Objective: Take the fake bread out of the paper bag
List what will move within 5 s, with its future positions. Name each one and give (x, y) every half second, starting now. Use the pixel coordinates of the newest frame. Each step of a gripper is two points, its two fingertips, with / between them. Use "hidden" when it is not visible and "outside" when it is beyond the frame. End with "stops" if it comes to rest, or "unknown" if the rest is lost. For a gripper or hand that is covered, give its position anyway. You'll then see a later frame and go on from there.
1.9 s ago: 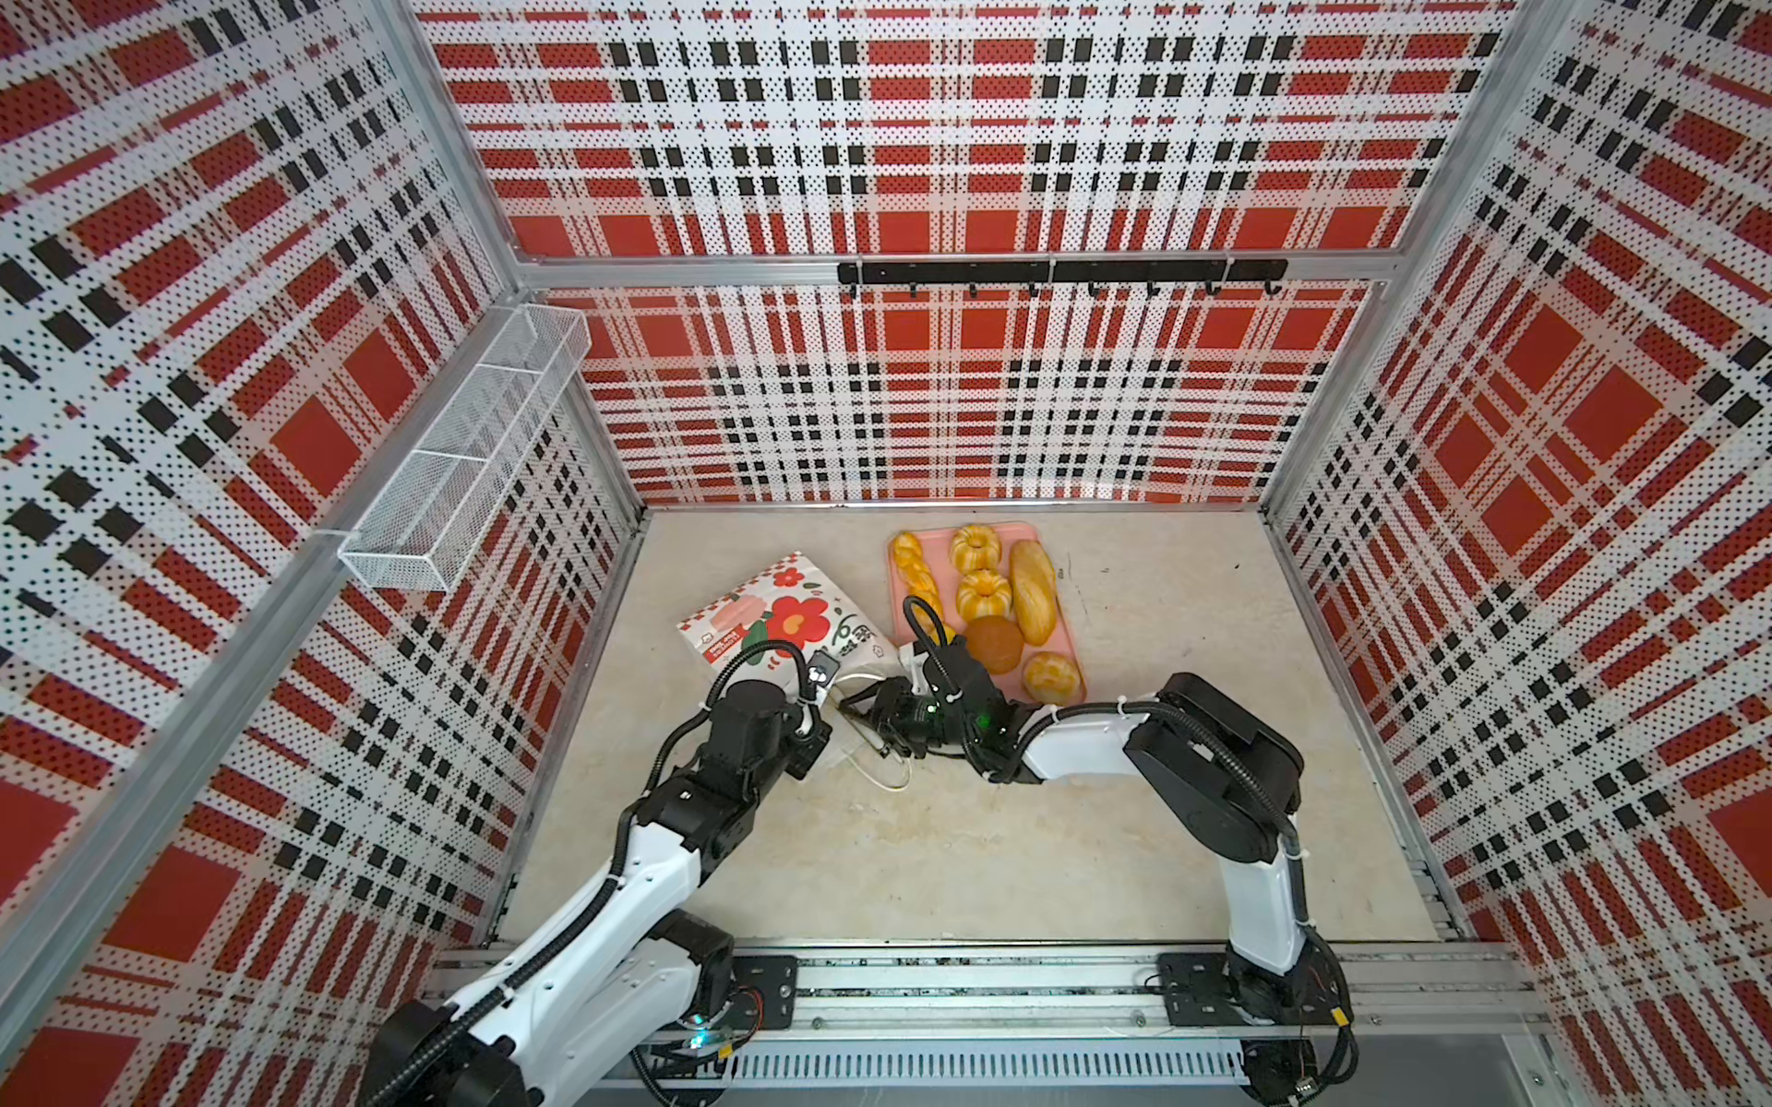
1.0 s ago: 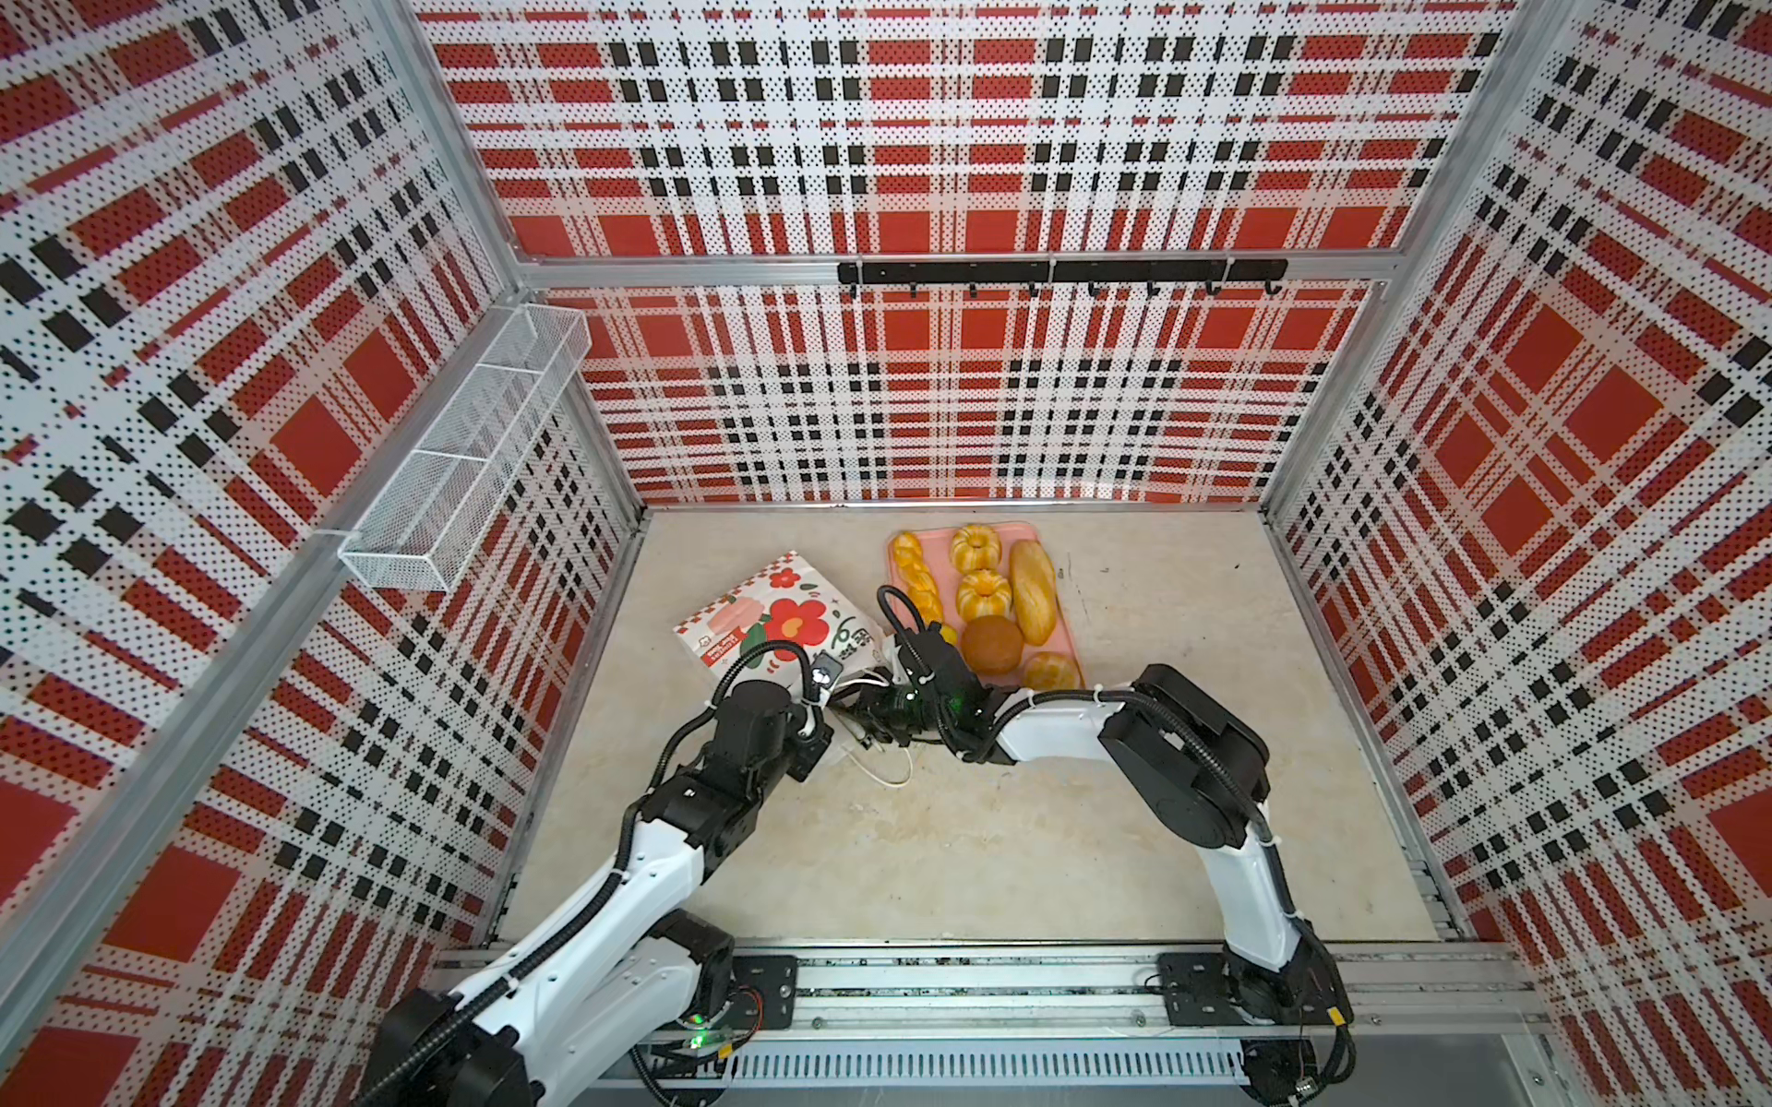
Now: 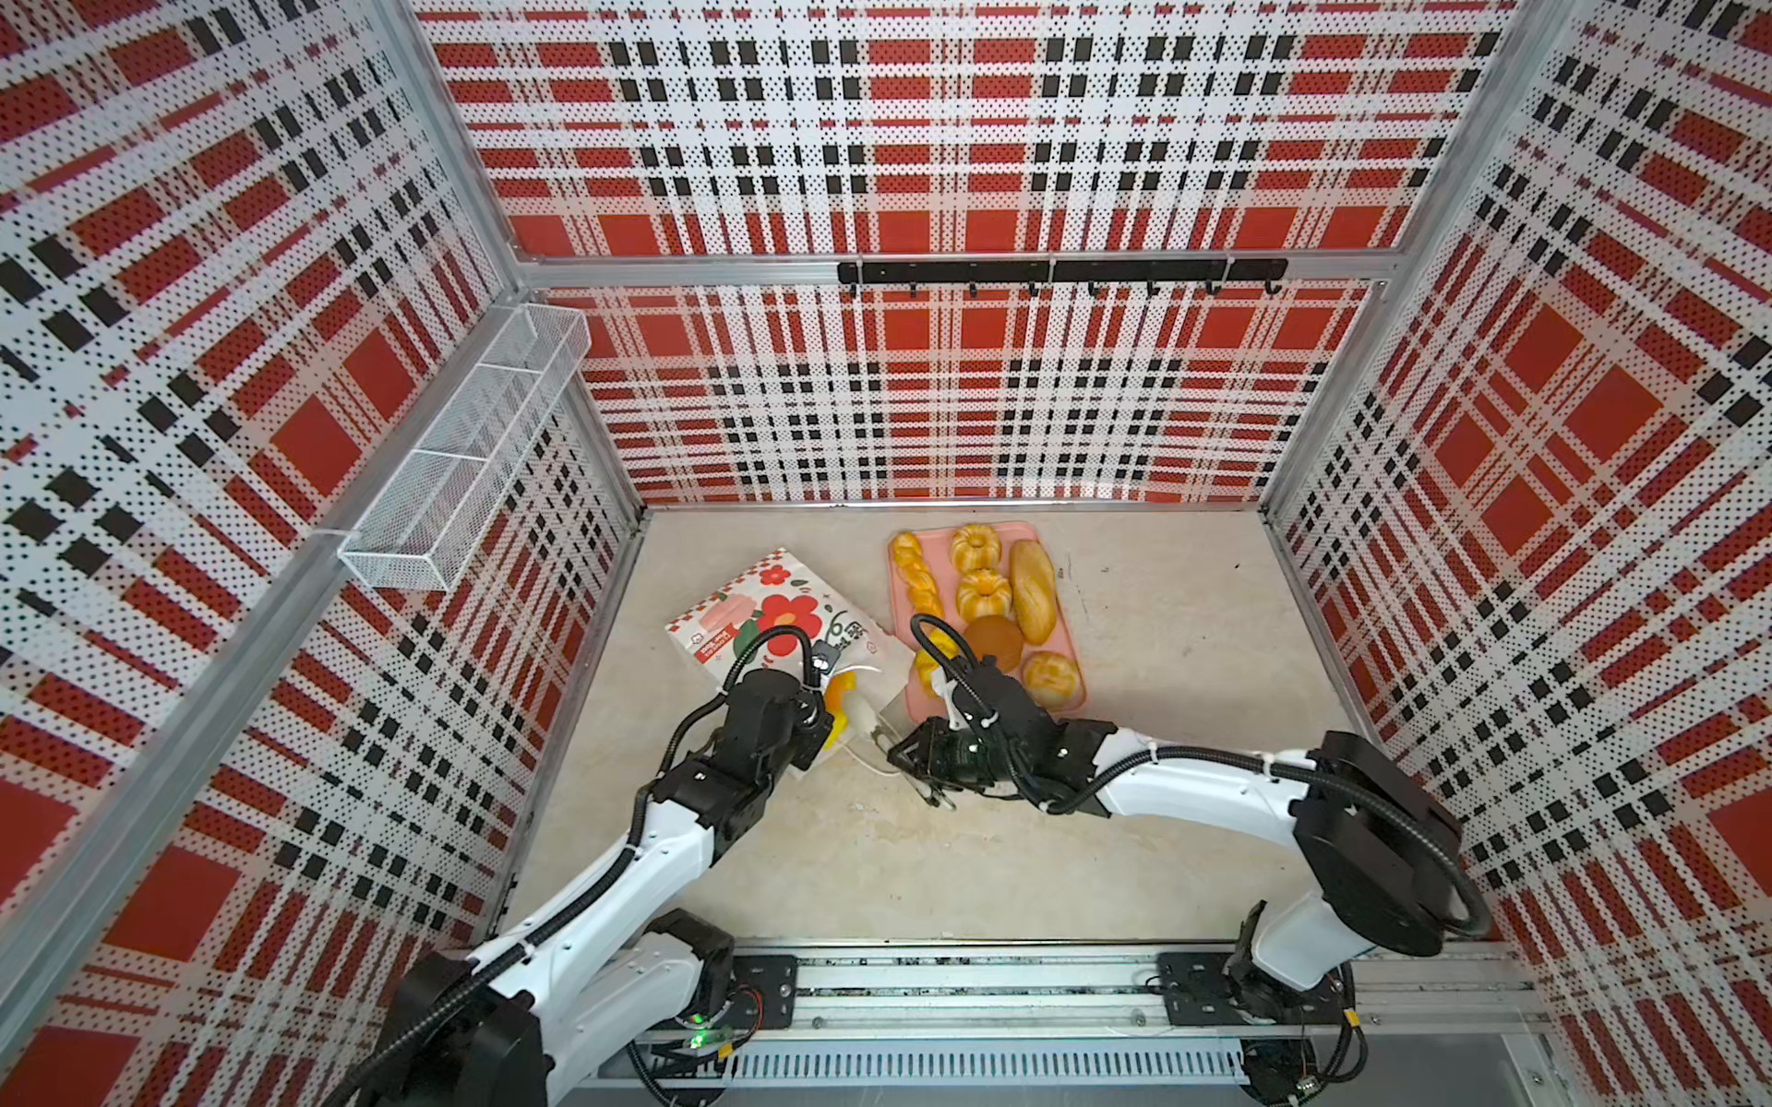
yellow striped fake bread: (836, 708) (882, 677) (952, 624) (978, 627) (974, 666) (972, 696) stops
white-tipped metal tongs: (883, 736) (935, 708) (1001, 657) (1027, 656) (1027, 688) (1027, 712) stops
robot's right gripper: (890, 758)/(901, 762) (981, 736)/(993, 732) (1068, 675)/(1079, 662) (1065, 702)/(1065, 688) (1057, 712)/(1055, 700) (1065, 733)/(1061, 720) (1062, 734)/(1057, 710) (1073, 736)/(1070, 709) (1075, 751)/(1074, 737) (1064, 754)/(1063, 740) (1053, 754)/(1052, 740)

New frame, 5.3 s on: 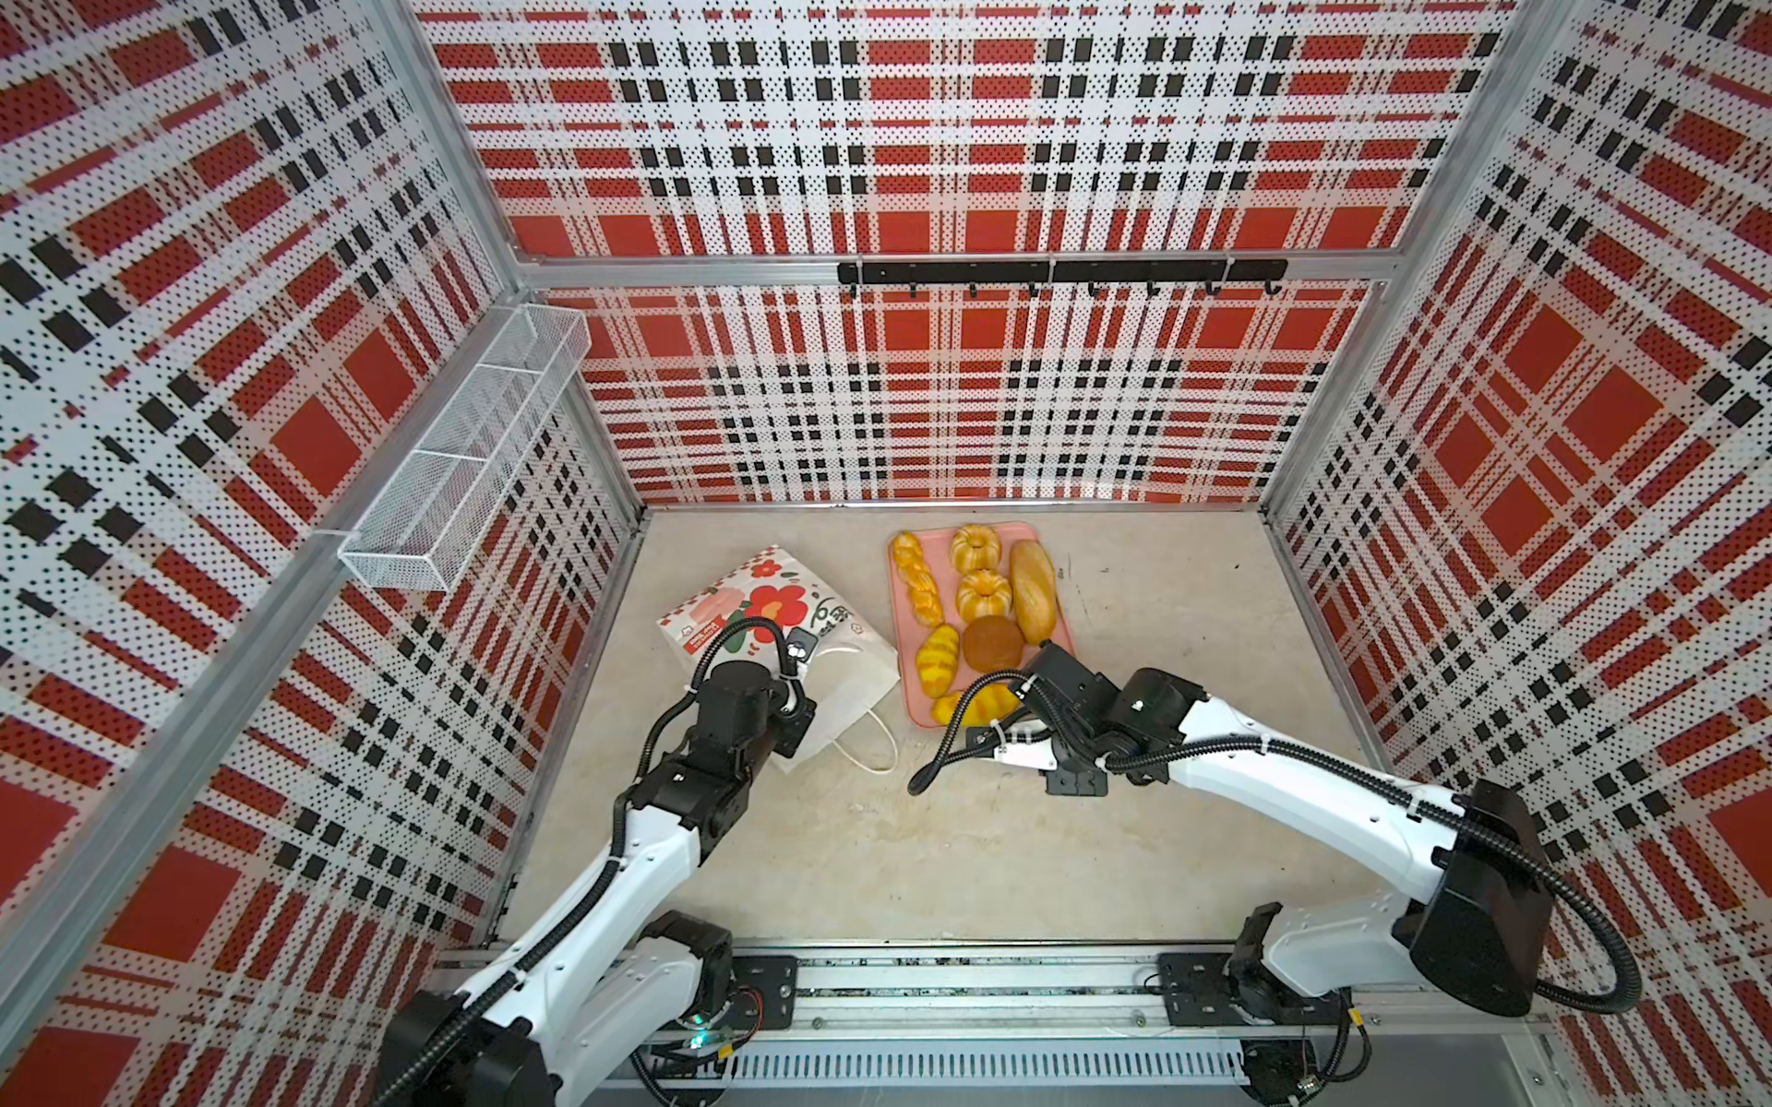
floral paper bag: (781, 648) (781, 648) (781, 648) (782, 648) (784, 648) (786, 649) (794, 617) (799, 564) (801, 553) stops
white-tipped metal tongs: (1030, 722) (1027, 717) (1022, 709) (1022, 708) (1023, 707) (1028, 697) (1075, 669) (1159, 670) (1189, 707) (1184, 706) (1179, 668)
robot's left gripper: (789, 678)/(789, 678) (790, 678)/(790, 678) (791, 678)/(791, 678) (793, 679)/(793, 679) (793, 679)/(793, 679) (793, 678)/(793, 678) (772, 628)/(772, 628) (742, 549)/(742, 549) (759, 533)/(759, 533) (743, 532)/(779, 498) (732, 528)/(781, 489)
robot's right gripper: (1052, 758)/(1052, 744) (1050, 738)/(1051, 724) (1046, 723)/(1049, 710) (1039, 726)/(1042, 713) (1040, 741)/(1043, 728) (1050, 719)/(1056, 708) (1077, 683)/(1088, 673) (1147, 667)/(1161, 664) (1174, 717)/(1188, 717) stops

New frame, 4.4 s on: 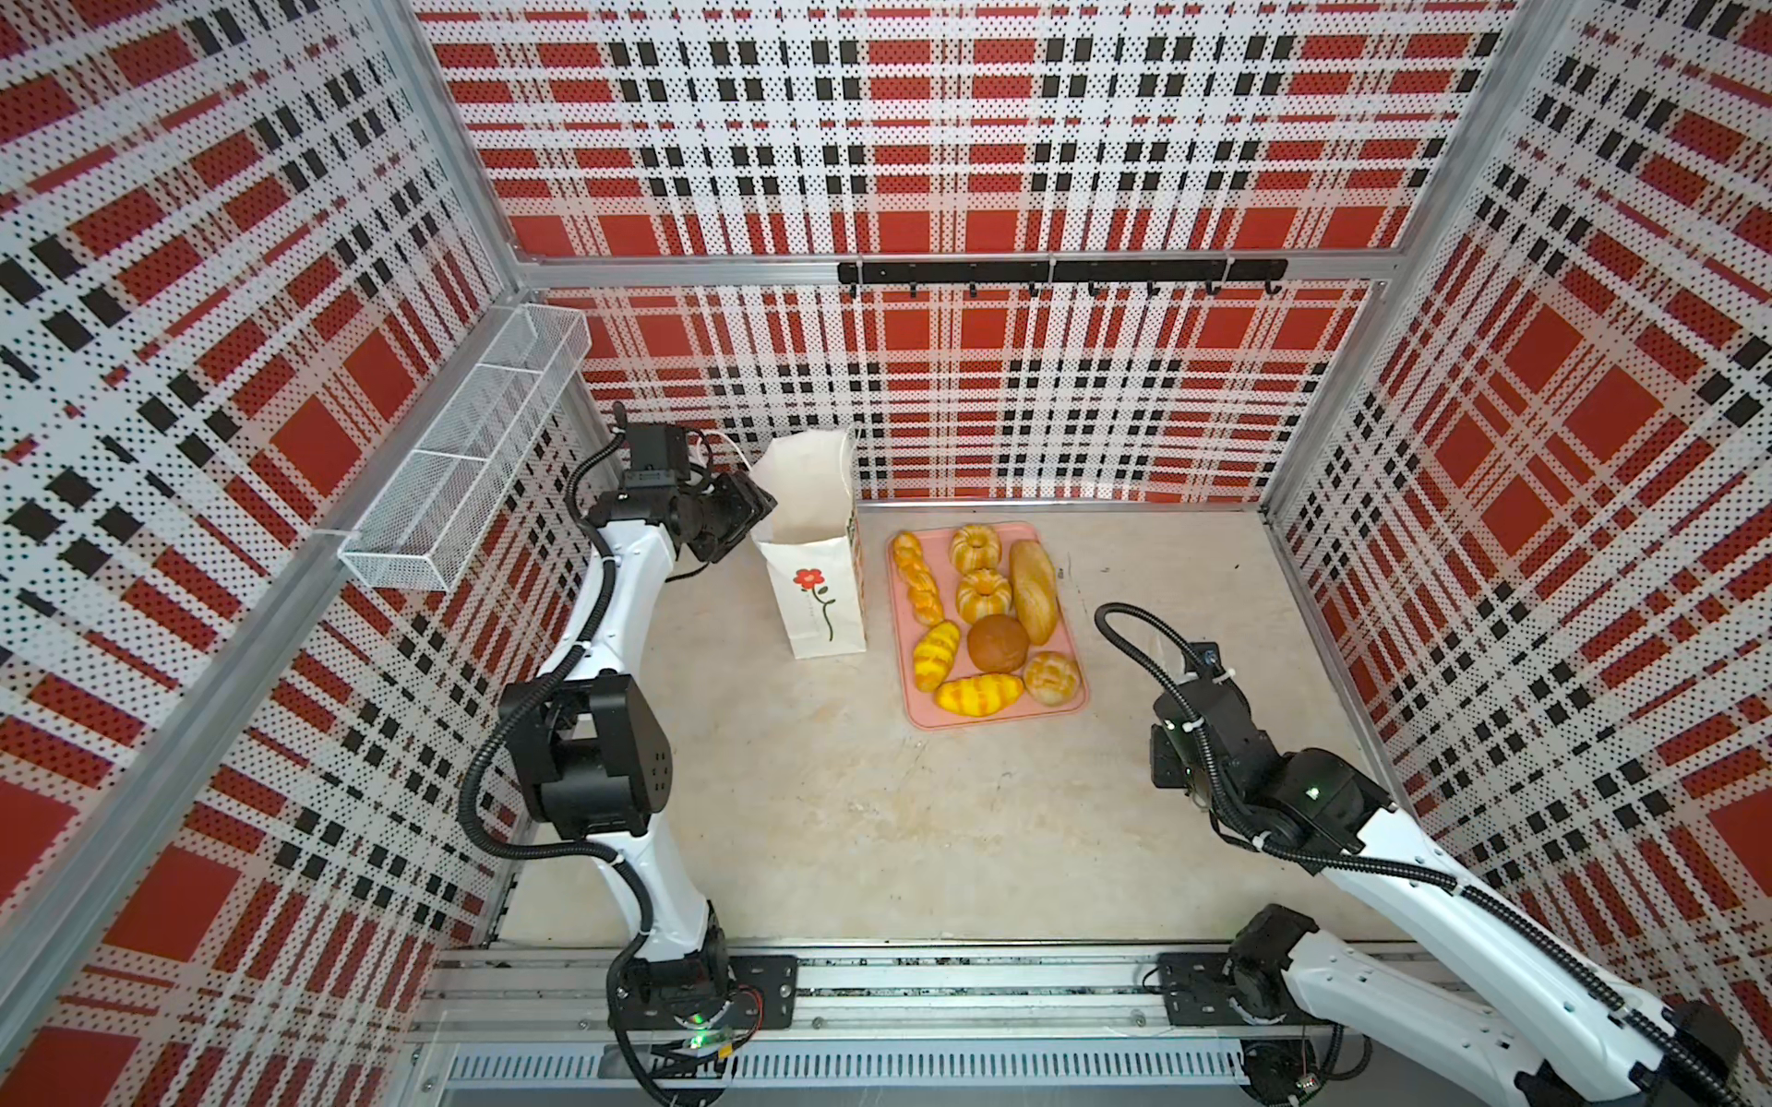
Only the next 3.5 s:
white-tipped metal tongs: (1185, 714) (1180, 676) (1169, 632) (1144, 594) stops
robot's left gripper: (746, 530)/(776, 502) (735, 530)/(783, 491) (652, 576)/(717, 544) (662, 664)/(732, 644) (684, 680)/(753, 666) (700, 659)/(768, 651) (714, 649)/(782, 647) (724, 658)/(788, 659)
robot's right gripper: (1170, 727)/(1185, 727) (1175, 731)/(1190, 731) (1165, 630)/(1178, 629) (1141, 601)/(1151, 597) (1135, 593)/(1179, 580) (1154, 616)/(1226, 601) (1132, 667)/(1197, 656) (1153, 640)/(1220, 639)

